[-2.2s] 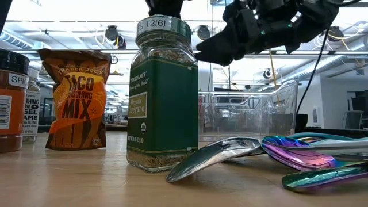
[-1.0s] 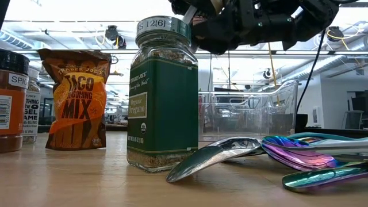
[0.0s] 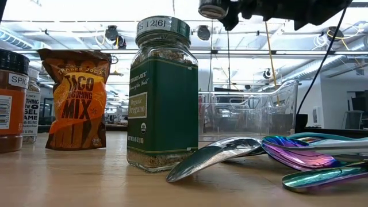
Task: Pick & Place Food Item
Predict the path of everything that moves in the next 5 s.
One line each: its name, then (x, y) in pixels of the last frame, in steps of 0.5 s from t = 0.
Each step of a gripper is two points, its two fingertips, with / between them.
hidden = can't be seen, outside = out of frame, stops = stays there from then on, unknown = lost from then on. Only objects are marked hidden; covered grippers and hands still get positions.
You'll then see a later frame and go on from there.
dark-labeled spice jar: (215, 2) (227, 9) (239, 18) (248, 32) (251, 34) (250, 26) (249, 25) (247, 24) (246, 24) (245, 30) (244, 39)
robot's left gripper: outside outside outside (210, 34)/(215, 17) (248, 39)/(262, 26) (252, 30)/(262, 11) (246, 39)/(258, 23) (246, 31)/(256, 17) (239, 22)/(248, 9) (236, 24)/(245, 12) (236, 38)/(245, 27)
robot's right gripper: outside/(200, 4) outside/(204, 9) (235, 27)/(231, 38) (243, 37)/(242, 49) (239, 43)/(238, 54) (240, 24)/(237, 37) (239, 24)/(237, 37) (240, 27)/(237, 41) (240, 29)/(237, 43) (246, 48)/(243, 64) (261, 34)/(257, 46)

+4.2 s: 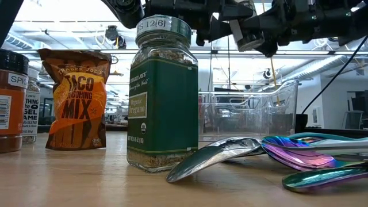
dark-labeled spice jar: (246, 25) (245, 34) (244, 43) (243, 47) (242, 44) (244, 39) (236, 66) (225, 95) (219, 111) (217, 116) (217, 116)
robot's left gripper: (239, 24)/(248, 10) (235, 30)/(244, 18) (239, 48)/(249, 38) (240, 50)/(249, 40) (239, 50)/(249, 40) (219, 44)/(228, 31) (183, 34)/(188, 21) (183, 34)/(188, 21) (182, 37)/(188, 24) (182, 37)/(188, 25) (183, 41)/(188, 25)
robot's right gripper: (241, 34)/(238, 49) (253, 51)/(249, 66) (254, 18)/(250, 32) (241, 29)/(235, 43) (240, 29)/(236, 40) (245, 17)/(243, 26) (232, 50)/(236, 55) (218, 95)/(224, 98) (214, 111)/(221, 113) (213, 101)/(221, 104) (230, 51)/(233, 60)

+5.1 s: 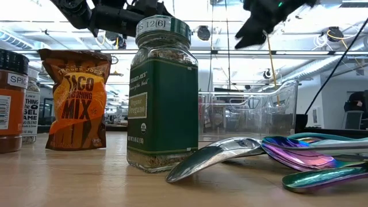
white-labeled bagel seasoning jar: (28, 106) (28, 106) (28, 106) (28, 106) (28, 106) (27, 106) (24, 106) (25, 107) (26, 107) (32, 93) (137, 29)
robot's left gripper: (182, 44)/(188, 28) (97, 54)/(99, 40) (21, 56)/(37, 48) (13, 69)/(34, 62) (10, 79)/(28, 78) (12, 81)/(26, 80) outside/(23, 79) (5, 80)/(30, 80) (0, 87)/(22, 89) (18, 74)/(32, 79) (134, 32)/(143, 27)
robot's right gripper: (236, 40)/(236, 51) (248, 32)/(243, 47) (246, 34)/(241, 48) (249, 30)/(242, 46) (249, 30)/(242, 46) (249, 30)/(242, 46) (249, 31)/(242, 46) (249, 31)/(242, 47) (249, 31)/(242, 47) (249, 31)/(242, 47) (247, 14)/(237, 33)

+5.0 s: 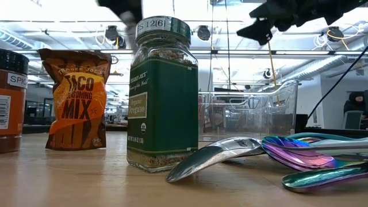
white-labeled bagel seasoning jar: (137, 29) (167, 26) (198, 24) (219, 20) (237, 18) (256, 16) (251, 20) (249, 25) (249, 32) (248, 38) (247, 45)
robot's left gripper: (134, 32)/(143, 27) (192, 28)/(194, 23) (202, 14)/(204, 6) (215, 7)/outside (229, 5)/outside (235, 23)/(241, 5) (256, 20)/(266, 4) (260, 29)/(266, 17) (258, 33)/(264, 24) (254, 48)/(261, 40) (254, 52)/(261, 45)
robot's right gripper: (247, 14)/(237, 33) (226, 18)/(215, 36) (213, 28)/(204, 44) (222, 29)/(217, 39) (258, 33)/(253, 42) (254, 21)/(250, 31) (248, 25)/(245, 36) (251, 33)/(246, 47) (257, 17)/(250, 37) (261, 9)/(252, 29) (250, 22)/(240, 41)

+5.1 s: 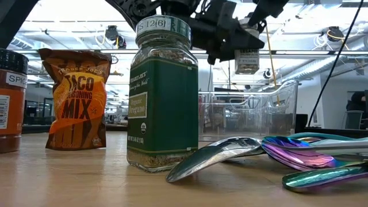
white-labeled bagel seasoning jar: (247, 46) (250, 48) (252, 50) (252, 52) (248, 68) (244, 95) (242, 104) (240, 114) (239, 116) stops
robot's left gripper: (254, 51)/(261, 44) (254, 52)/(261, 45) (254, 52)/(260, 45) (233, 37)/(241, 24) (194, 34)/(197, 25) (192, 32)/(195, 24) (191, 34)/(195, 25) (192, 34)/(194, 25) (191, 34)/(195, 25) (192, 34)/(194, 26) (194, 31)/(196, 18)
robot's right gripper: (248, 25)/(239, 43) (247, 32)/(238, 47) (247, 34)/(242, 43) (256, 33)/(250, 42) (242, 58)/(243, 61) (238, 93)/(242, 95) (236, 107)/(240, 108) (237, 113)/(241, 115) (235, 95)/(242, 98) (245, 35)/(244, 50) (281, 9)/(266, 34)

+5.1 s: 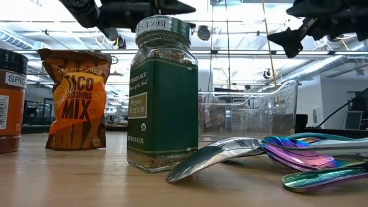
orange taco seasoning pouch: (76, 100) (76, 100) (76, 100) (76, 100) (106, 73) (144, 40) (180, 15) (206, 29) (219, 36) (220, 34) (225, 33)
robot's left gripper: (196, 24)/(195, 10) (160, 40)/(158, 26) (69, 34)/(63, 7) (66, 55)/(64, 43) (65, 75)/(62, 71) (91, 49)/(91, 48) outside (193, 18)/(193, 18) (202, 23)/(202, 23) (203, 23)/(203, 23) (204, 22)/(205, 21)
robot's right gripper: (284, 10)/(268, 35) (289, 19)/(271, 44) (288, 17)/(270, 42) (288, 17)/(270, 42) (288, 17)/(270, 42) (288, 17)/(270, 42) (281, 9)/(264, 35) (256, 5)/(244, 31) (234, 5)/(222, 30) (221, 12)/(213, 30) (218, 20)/(218, 21)

